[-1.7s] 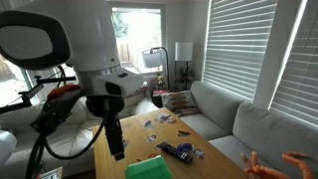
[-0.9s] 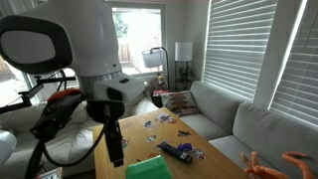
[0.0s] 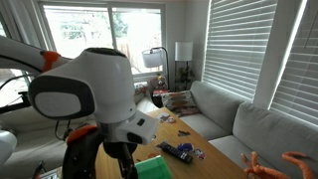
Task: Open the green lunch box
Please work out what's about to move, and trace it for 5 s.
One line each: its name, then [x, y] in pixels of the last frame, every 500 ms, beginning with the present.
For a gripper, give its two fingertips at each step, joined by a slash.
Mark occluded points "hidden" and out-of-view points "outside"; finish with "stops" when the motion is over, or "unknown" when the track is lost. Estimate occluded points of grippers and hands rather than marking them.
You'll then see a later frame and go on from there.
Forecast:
green lunch box: [149, 173] [151, 173] [153, 172] [154, 172] [156, 171] [157, 171] [158, 170] [158, 170] stops
gripper: outside/[124, 167] outside/[127, 171] outside/[130, 168] outside/[134, 163] outside/[137, 162] outside/[140, 163] outside/[140, 162] outside/[140, 165] outside/[139, 167] outside/[139, 168] outside/[139, 170]

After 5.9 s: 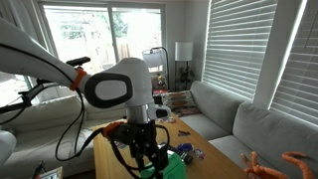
green lunch box: [163, 168] [162, 164] [158, 162] [155, 164] [155, 166] [155, 168] [155, 168] [155, 168] hidden hidden hidden
gripper: outside/[143, 173] [160, 172]/[146, 164] [153, 170]/[141, 159] [148, 173]/[137, 160] [148, 176]/[136, 162] [146, 174]/[134, 154] outside/[129, 156] outside/[128, 158] outside/[130, 159] outside/[133, 159] outside/[139, 160]

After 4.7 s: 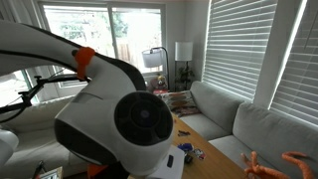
gripper: outside/[135, 159] outside/[141, 159] outside/[144, 156] outside/[146, 158] outside/[147, 159] [158, 175]/[147, 156] [158, 175]/[146, 157] [164, 176]/[148, 158] [165, 172]/[148, 154] [163, 169]/[151, 156] [162, 165]/[150, 153]

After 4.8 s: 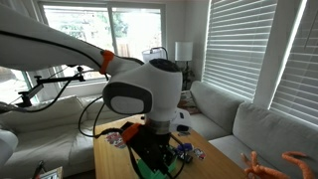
green lunch box: [157, 167] [158, 166] [160, 165] [162, 165] [164, 164] [166, 163] [167, 162] [166, 163] [164, 164] [158, 167] [157, 168]
gripper: [162, 167]/[150, 154] [164, 164]/[151, 153] [168, 159]/[154, 153] [172, 157]/[156, 154] [171, 157]/[156, 154] [175, 154]/[159, 156] [173, 153]/[158, 156] [170, 152]/[158, 155] [167, 154]/[156, 156] [159, 161]/[148, 163] [156, 161]/[146, 164]

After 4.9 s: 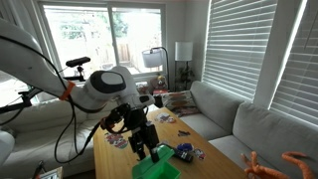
gripper: [157, 161]/[146, 164] [156, 162]/[148, 167] [155, 164]/[147, 168] [154, 165]/[146, 169] [154, 165]/[146, 170] [155, 164]/[149, 171] stops

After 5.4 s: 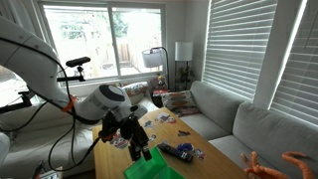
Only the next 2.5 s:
green lunch box: [155, 171] [158, 175] stops
gripper: [149, 159]/[144, 169] [144, 162]/[139, 169] [143, 162]/[139, 166] [149, 147]/[146, 149] [154, 136]/[152, 138] [156, 136]/[151, 135]

